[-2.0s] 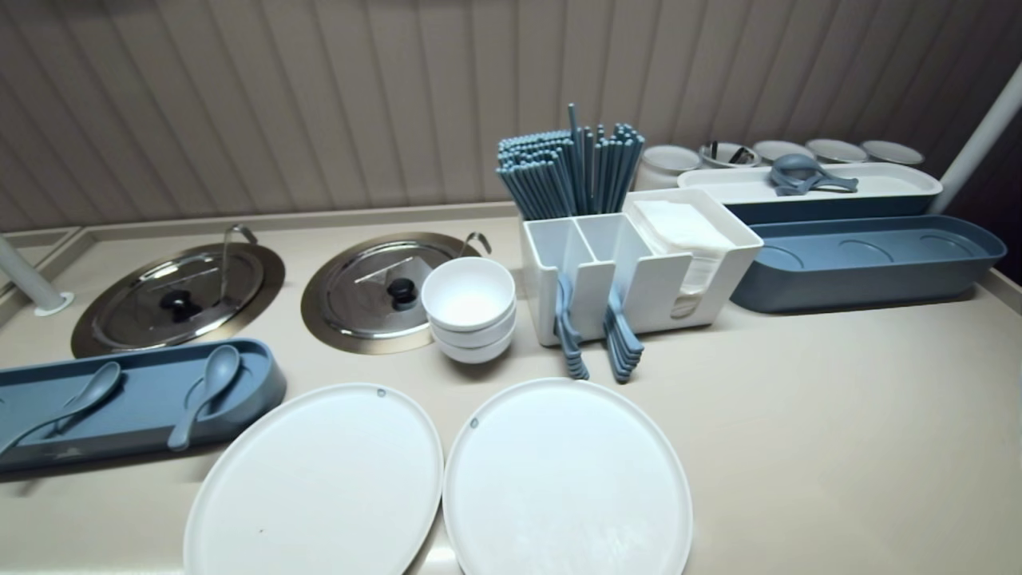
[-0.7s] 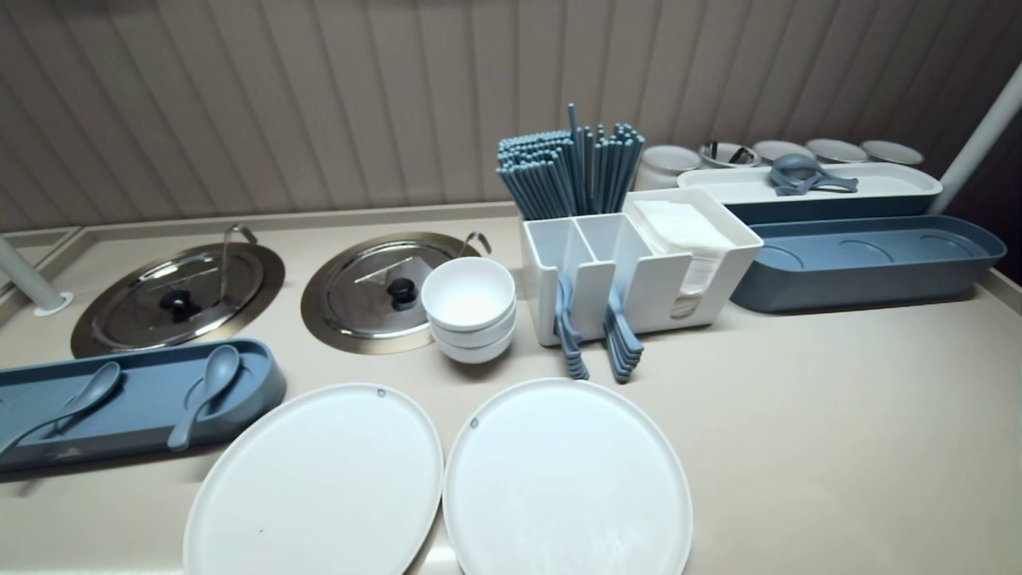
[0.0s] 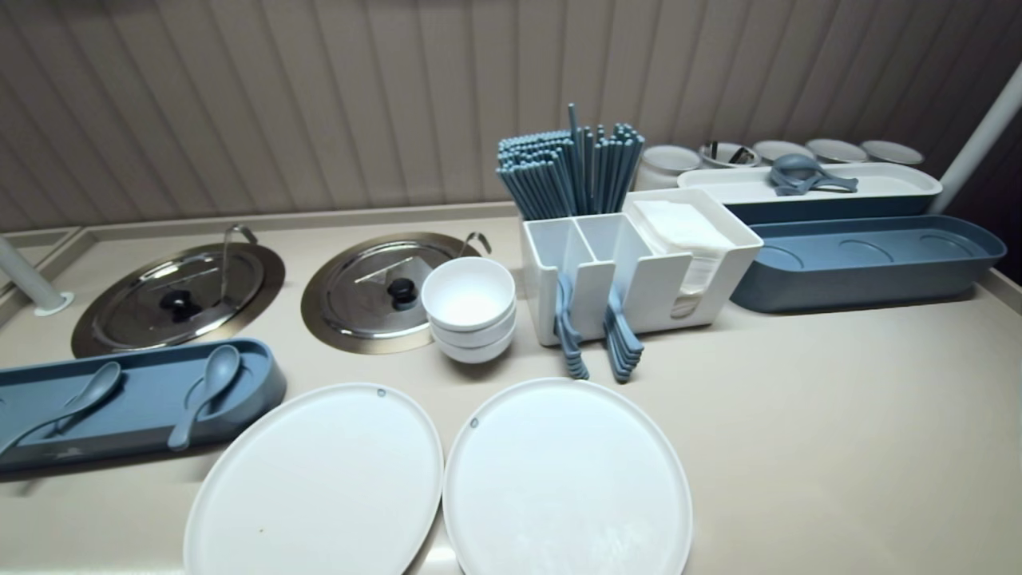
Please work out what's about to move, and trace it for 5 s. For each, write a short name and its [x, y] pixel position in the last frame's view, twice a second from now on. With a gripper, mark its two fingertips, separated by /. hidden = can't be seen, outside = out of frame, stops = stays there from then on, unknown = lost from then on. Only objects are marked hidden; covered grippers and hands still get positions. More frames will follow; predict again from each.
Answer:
white bowl: [470, 295] [470, 295] [470, 295] [470, 295] [470, 295] [470, 295] [474, 294] [478, 292] [456, 298] [404, 316] [357, 365]
robot's left gripper: outside [74, 116]/[77, 114] [339, 162]/[342, 161] [427, 232]/[429, 231] [419, 269]/[464, 259] [413, 289]/[479, 277] [432, 288]/[477, 279] [452, 282]/[454, 282] [444, 260]/[447, 259] [373, 269]/[376, 269] [299, 389]/[302, 389]

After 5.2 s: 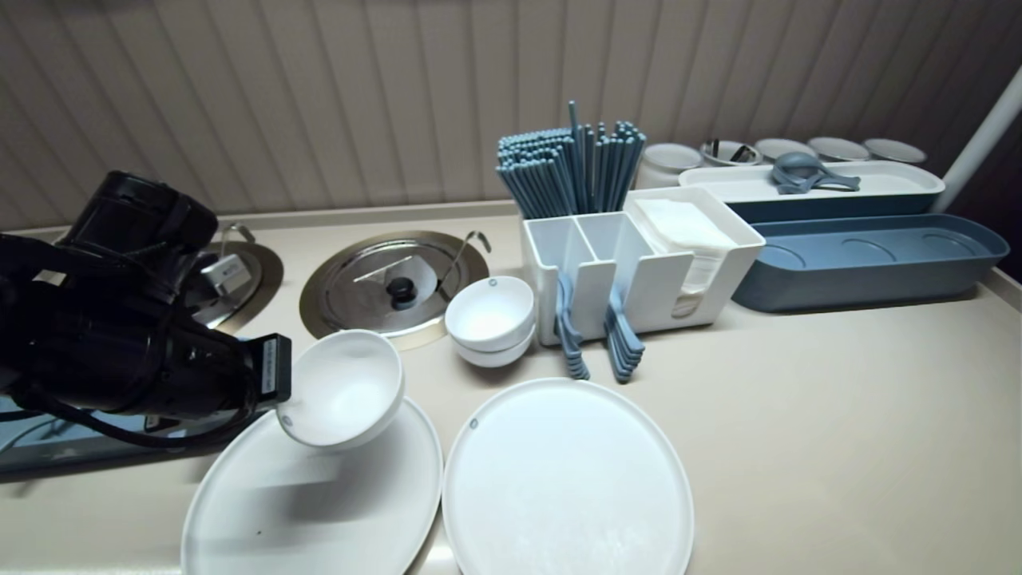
white bowl: [340, 390] [348, 407] [356, 424] [361, 436] stops
robot's left gripper: [304, 383]/[307, 382] [320, 416]/[323, 416] [322, 422]/[325, 422] [299, 419]/[352, 406] [295, 320]/[368, 298] [360, 280]/[363, 279] [441, 263]/[444, 263] [484, 250]/[520, 264] [501, 258]/[557, 287] [502, 282]/[562, 316] [523, 297]/[543, 308]

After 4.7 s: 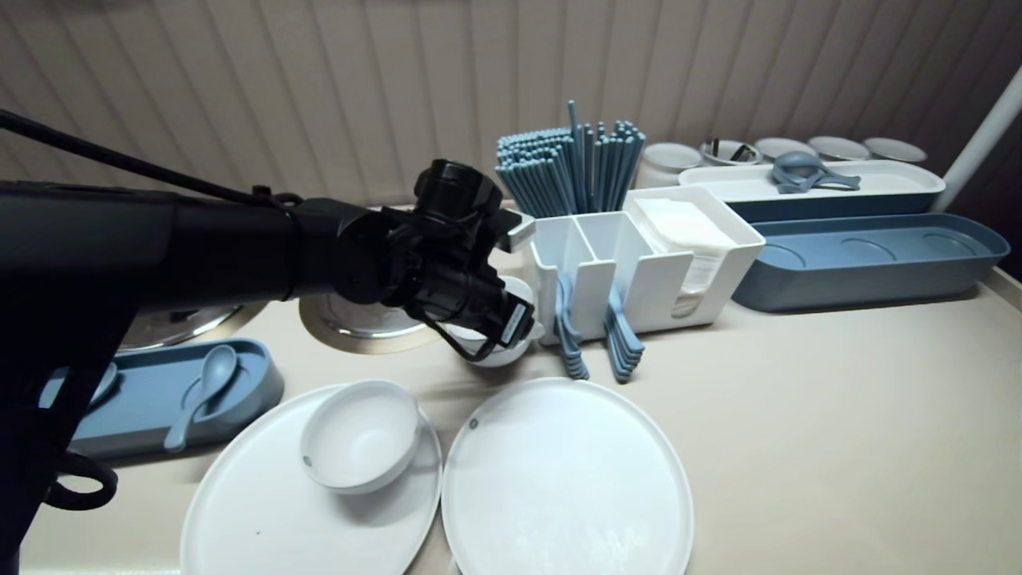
white bowl: [490, 315] [482, 299] [476, 273] [473, 253] [526, 319] [574, 402] [593, 440] [610, 474] stops
white bowl: [490, 331] [484, 327] [477, 324] [471, 321] [471, 321] hidden hidden [471, 321] [471, 321] hidden hidden
robot's left gripper: [511, 288]/[556, 313] [526, 300]/[530, 302] [525, 273]/[530, 275] [536, 239]/[542, 242] [616, 327]/[622, 331] [644, 417]/[650, 423] [664, 474]/[670, 481] [661, 479]/[685, 511] [653, 426]/[723, 500] [615, 361]/[706, 432] [602, 355]/[660, 396]

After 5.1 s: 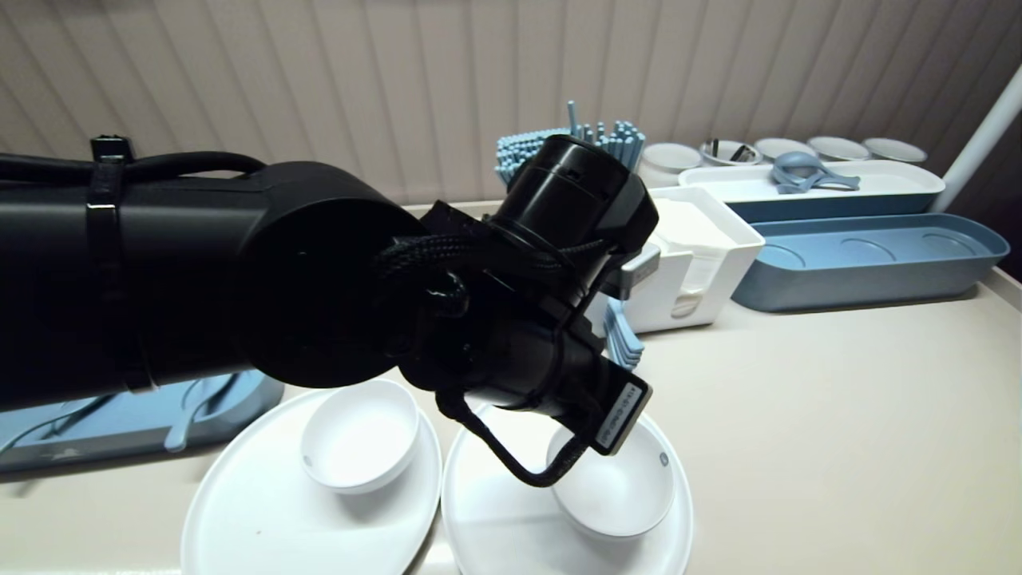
robot's left gripper: [600, 358]/[644, 388] [546, 318]/[549, 320] [446, 286]/[449, 287] [288, 263]/[291, 264] [100, 302]/[104, 302] [110, 328]/[113, 328] [180, 345]/[197, 345] [163, 367]/[228, 367] [161, 378]/[243, 377] [166, 387]/[239, 387] [197, 388]/[207, 388]

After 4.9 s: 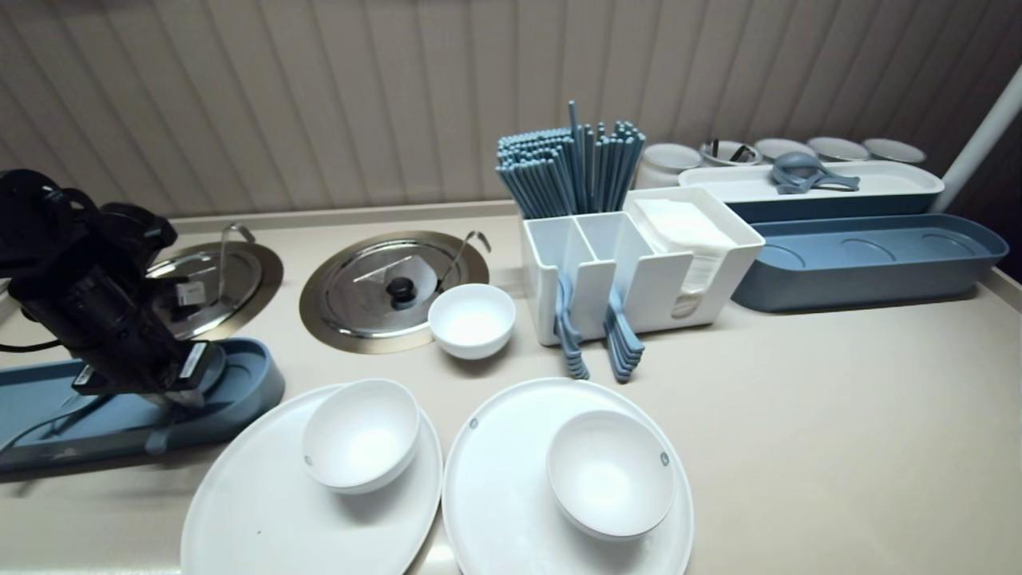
blue soup spoon: [188, 395] [182, 384] [172, 357] [217, 325] [305, 339] [307, 395] [308, 421] [319, 434] [335, 446] stops
robot's left gripper: [198, 388]/[206, 388] [192, 379]/[202, 379] [177, 351]/[188, 351] [229, 315]/[239, 316] [319, 329]/[327, 334] [307, 389]/[314, 396] [320, 412]/[325, 420] [322, 423]/[328, 431] [307, 408]/[337, 455] [291, 380]/[345, 438] [280, 362]/[359, 407]

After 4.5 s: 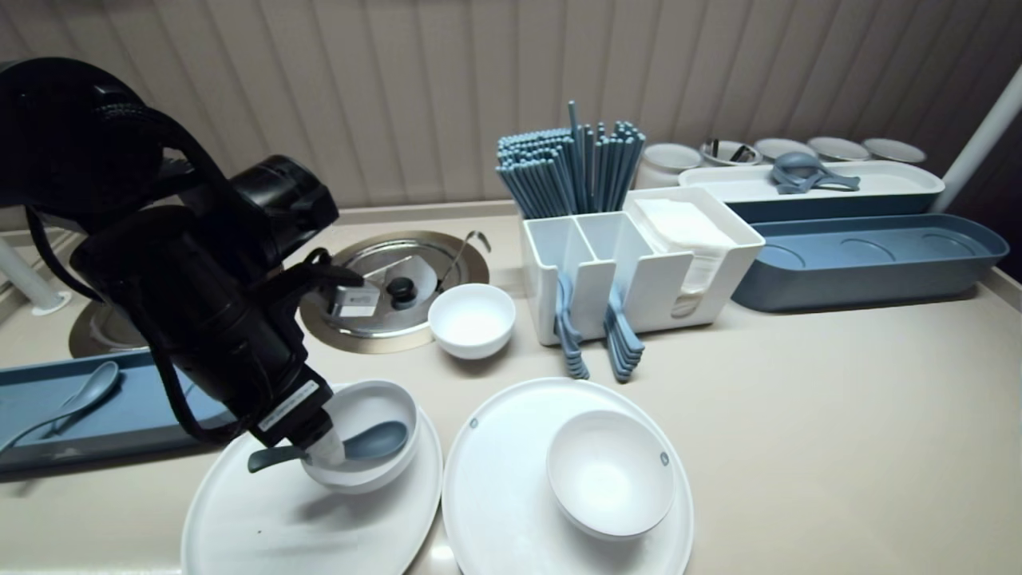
white bowl: [361, 436] [361, 436] [361, 436] [361, 436] [361, 436] [362, 432] [370, 411] [377, 391] [447, 386] [533, 385] [620, 385]
white bowl: [610, 474] [610, 474] [610, 474] [610, 474] [610, 474] [609, 469] [604, 445] [600, 420] [672, 414] [763, 413] [854, 412]
white bowl: [471, 321] [471, 321] [471, 321] [471, 321] [471, 321] [471, 319] [473, 307] [474, 295] [528, 292] [594, 291] [661, 291]
blue soup spoon: [332, 447] [332, 447] [332, 447] [332, 447] [332, 447] [334, 443] [343, 422] [351, 400] [423, 396] [510, 395] [597, 395]
robot's left gripper: [292, 381]/[345, 439] [279, 365]/[357, 412] [288, 339]/[362, 366] [308, 333]/[311, 334] [280, 317]/[283, 317] [273, 318]/[276, 319] [271, 322]/[275, 322] [272, 320]/[275, 320] [263, 315]/[266, 316] [249, 315]/[252, 315] [257, 320]/[260, 320]

